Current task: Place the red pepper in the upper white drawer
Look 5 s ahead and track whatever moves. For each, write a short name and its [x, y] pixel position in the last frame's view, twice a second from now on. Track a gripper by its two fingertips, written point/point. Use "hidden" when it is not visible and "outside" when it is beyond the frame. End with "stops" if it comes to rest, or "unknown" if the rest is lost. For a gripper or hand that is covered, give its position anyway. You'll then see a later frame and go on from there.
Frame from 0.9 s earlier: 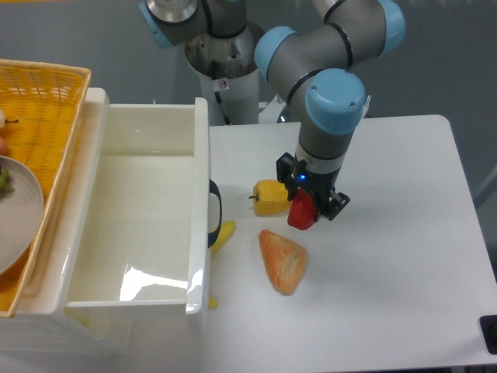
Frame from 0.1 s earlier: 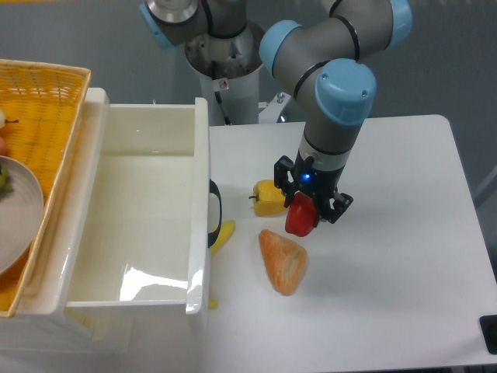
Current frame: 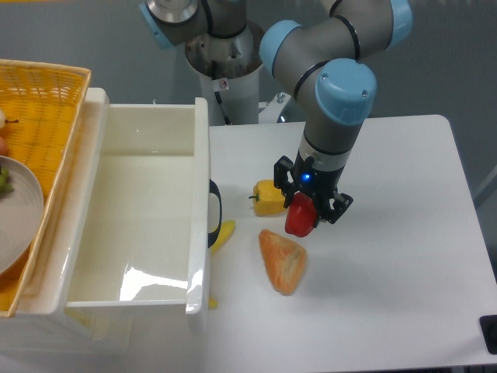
red bell pepper: [301, 214] [302, 218] [304, 219] [294, 218] [283, 211] [255, 188] [220, 174] [193, 169] [172, 169] [157, 170] [150, 172]
gripper: [309, 226]/[288, 213] [311, 230]/[289, 217] [313, 230]/[290, 218] [303, 232]/[278, 223] [294, 220]/[268, 214] [263, 196]/[236, 191] [229, 182]/[201, 175] [197, 180]/[170, 172] [176, 182]/[149, 172] [164, 182]/[138, 172] [154, 185]/[128, 174]

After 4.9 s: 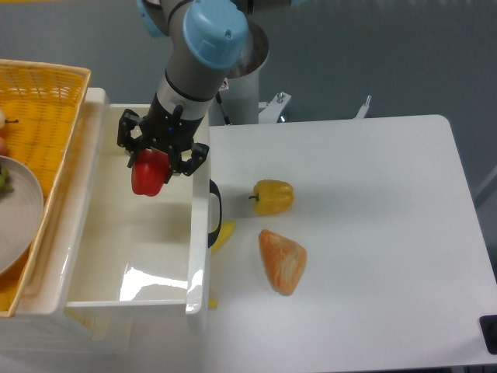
red bell pepper: [150, 172] [147, 174] [142, 176] [137, 178] [134, 181] [134, 182] [134, 183] [131, 183] [152, 185] stops
gripper: [155, 185]/[129, 174] [153, 187]/[128, 176] [147, 189]/[122, 177] [143, 192]/[118, 180] [138, 194]/[113, 182] [140, 196]/[113, 184] [139, 196]/[112, 184] [139, 197]/[108, 183] [141, 197]/[105, 179] [145, 195]/[108, 178] [167, 189]/[129, 173]

